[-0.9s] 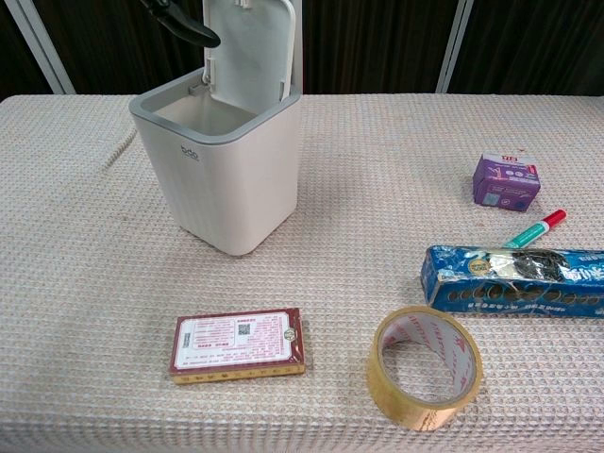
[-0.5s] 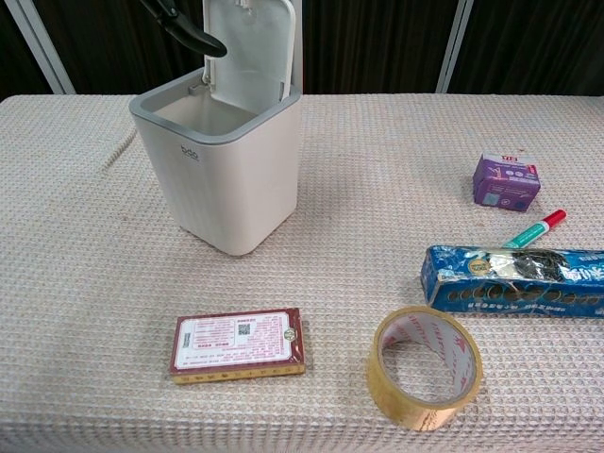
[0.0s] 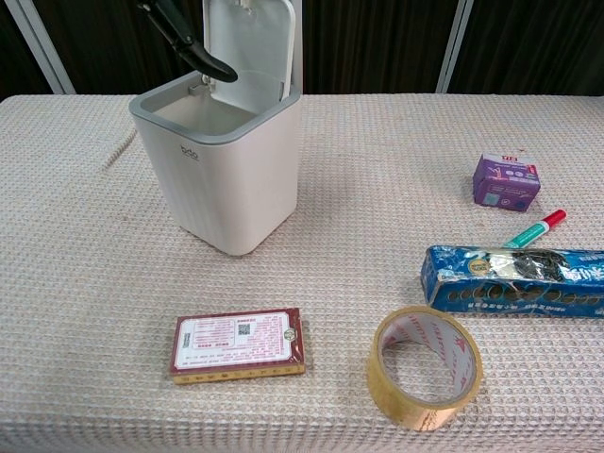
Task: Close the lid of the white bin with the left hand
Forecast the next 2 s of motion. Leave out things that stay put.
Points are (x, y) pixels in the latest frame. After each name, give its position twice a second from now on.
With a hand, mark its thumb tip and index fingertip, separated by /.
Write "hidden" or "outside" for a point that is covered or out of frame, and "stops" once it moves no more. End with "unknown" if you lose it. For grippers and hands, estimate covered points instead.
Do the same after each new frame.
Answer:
white bin lid: (248, 46) (221, 65) (214, 102) stops
five-fingered robot hand: (235, 77)/(271, 3) (209, 111)/(228, 41) (182, 160)/(205, 103) (166, 157)/(190, 88) (81, 108)/(109, 0)

